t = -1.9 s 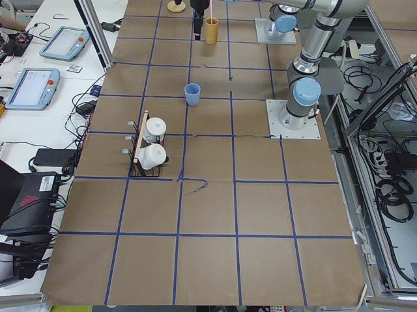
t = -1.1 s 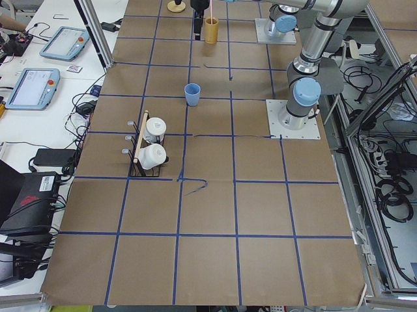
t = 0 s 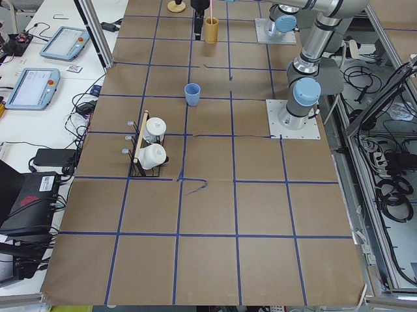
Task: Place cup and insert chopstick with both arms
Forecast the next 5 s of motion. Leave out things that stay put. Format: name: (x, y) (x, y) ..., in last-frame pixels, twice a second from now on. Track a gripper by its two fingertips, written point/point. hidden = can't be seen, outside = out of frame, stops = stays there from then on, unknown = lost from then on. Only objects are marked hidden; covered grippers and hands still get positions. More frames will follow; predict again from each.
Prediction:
blue plastic cup: (192, 94) (192, 94) (192, 94) (192, 94) (192, 94) (192, 95) (192, 95) (192, 89) (191, 81) (191, 74) (189, 62)
right gripper: (197, 40)/(197, 37) (197, 40)/(197, 37) (197, 41)/(197, 38) (192, 51)/(192, 47) (188, 62)/(188, 57) (190, 76)/(190, 72) (192, 91)/(192, 86) (191, 85)/(192, 81) (189, 76)/(191, 73) (188, 67)/(191, 65) (184, 56)/(188, 54)

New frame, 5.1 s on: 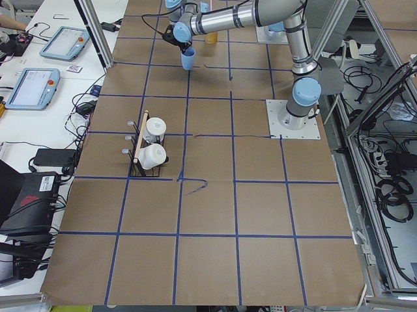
pink chopstick: (212, 19) (212, 19) (212, 19) (212, 19) (213, 20) (215, 21) (215, 21) (214, 19) (213, 18) (213, 17) (209, 8)
yellow-brown cylindrical holder: (211, 31) (211, 31) (211, 31) (211, 31) (213, 30) (216, 29) (218, 29) (220, 28) (221, 28) stops
right gripper: (183, 53)/(186, 51) (181, 51)/(183, 50) (180, 51)/(183, 49) (180, 51)/(184, 48) (184, 48)/(187, 45) (190, 42)/(192, 39) (192, 42)/(193, 39) (193, 44)/(193, 41) stops

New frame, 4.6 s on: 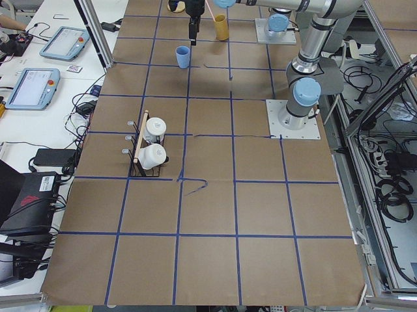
pink chopstick: (213, 17) (208, 6) hidden hidden (176, 23) (176, 30) (176, 40) (176, 49) stops

